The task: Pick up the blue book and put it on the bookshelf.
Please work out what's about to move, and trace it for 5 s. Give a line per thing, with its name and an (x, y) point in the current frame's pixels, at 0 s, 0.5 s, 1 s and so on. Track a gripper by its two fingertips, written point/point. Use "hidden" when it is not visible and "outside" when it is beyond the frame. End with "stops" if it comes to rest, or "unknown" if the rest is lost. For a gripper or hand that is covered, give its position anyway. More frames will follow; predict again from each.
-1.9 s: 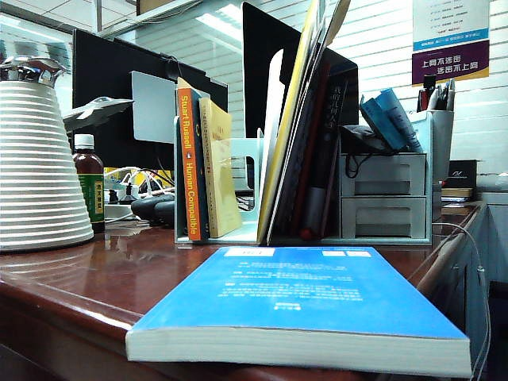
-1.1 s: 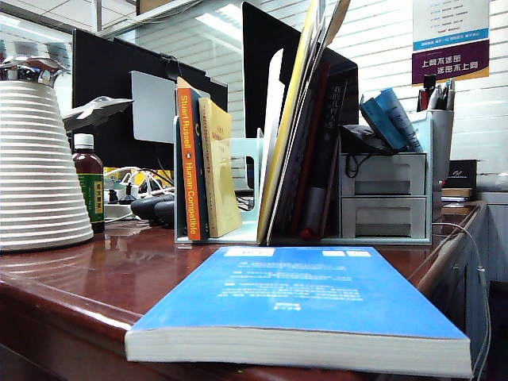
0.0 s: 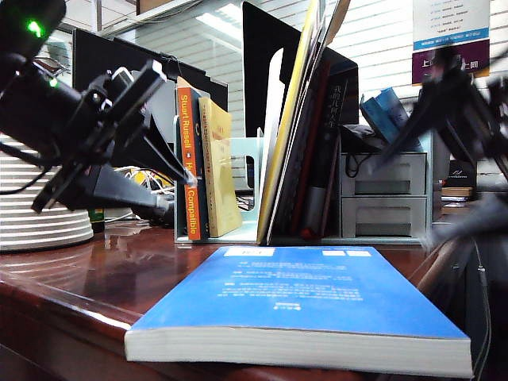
blue paperback book: (298, 303) (298, 303) (307, 304) (335, 306) (325, 305) (321, 305) (321, 305) (321, 305) (347, 308) (370, 306) (355, 267)
robot's left gripper: (166, 204)/(193, 179) (185, 228)/(213, 200) (193, 260)/(224, 232) (236, 267)/(267, 232) (249, 259)/(279, 223) (267, 249)/(293, 209) (286, 206)/(311, 168) (225, 225)/(228, 222) (210, 277)/(214, 274) (253, 275)/(257, 271) (275, 190)/(279, 186)
robot's right gripper: (371, 160)/(420, 235) (387, 218)/(451, 300) (381, 221)/(446, 306) (384, 225)/(449, 308) (396, 242)/(434, 290) (387, 234)/(452, 309) (387, 234)/(452, 309) (387, 234)/(452, 309) (388, 235)/(451, 309) (396, 247)/(454, 310) (391, 218)/(398, 230)

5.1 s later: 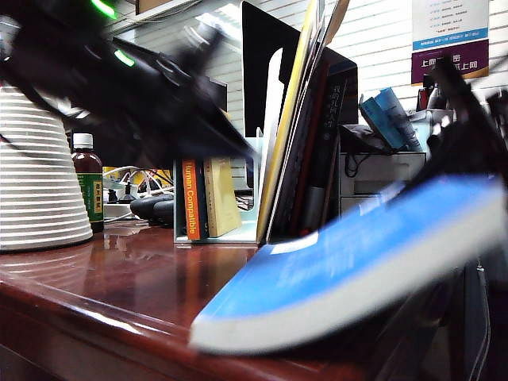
blue paperback book: (352, 260) (305, 125) (279, 61) (264, 51) (248, 42) (245, 36) (254, 40) (262, 29) (263, 8) (247, 0) (214, 0)
robot's left gripper: (263, 164)/(265, 161) (179, 26)/outside (137, 18)/(151, 38) (136, 48)/(123, 96) (187, 60)/(170, 116) (208, 33)/(195, 96) (212, 35)/(209, 51) (216, 17)/(215, 27) outside outside outside
robot's right gripper: (389, 204)/(396, 216) (356, 102)/(360, 114) (344, 48)/(347, 60) (341, 33)/(342, 44) (326, 24)/(327, 36) (323, 23)/(325, 35) (324, 26)/(326, 38) outside/(328, 54) outside/(357, 47) outside outside

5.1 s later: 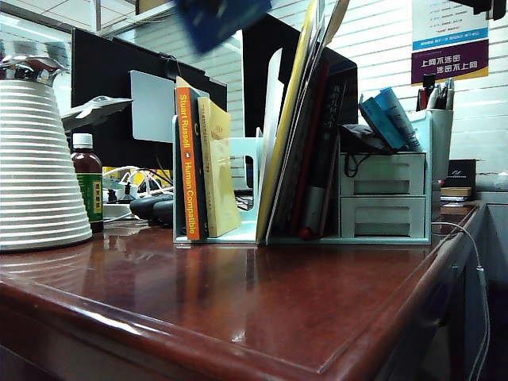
blue paperback book: (208, 0) (221, 0) (216, 5) (211, 34) (214, 72) (218, 107) (221, 142) (224, 156) stops
robot's left gripper: outside outside outside (189, 12)/(196, 9) (187, 45)/(194, 42) (193, 70)/(201, 68) (203, 66)/(229, 56) (206, 57)/(231, 46) (193, 20)/(197, 19) (207, 103)/(210, 102) (233, 140)/(235, 140)

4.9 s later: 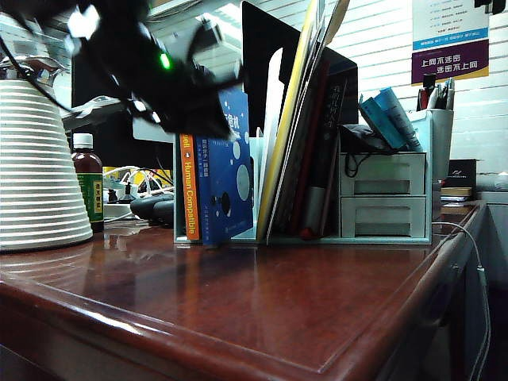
blue paperback book: (224, 156) (224, 156) (226, 157) (228, 159) (229, 159) (229, 159) (236, 161) stops
robot's left gripper: (229, 135)/(232, 134) (229, 141)/(231, 141) (248, 116)/(250, 115) (231, 76)/(233, 75) (184, 105)/(221, 93) (204, 125)/(224, 119) (220, 124)/(228, 121) (219, 121)/(248, 114) (189, 20)/(195, 18) outside (60, 74)/(64, 73)

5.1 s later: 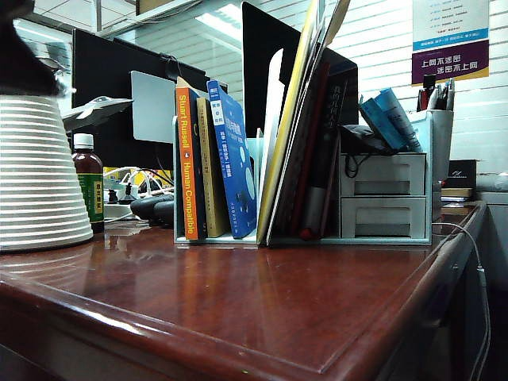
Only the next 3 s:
robot's left gripper: (60, 81)/(63, 80) (65, 94)/(69, 94) (25, 118)/(29, 117) outside outside stops

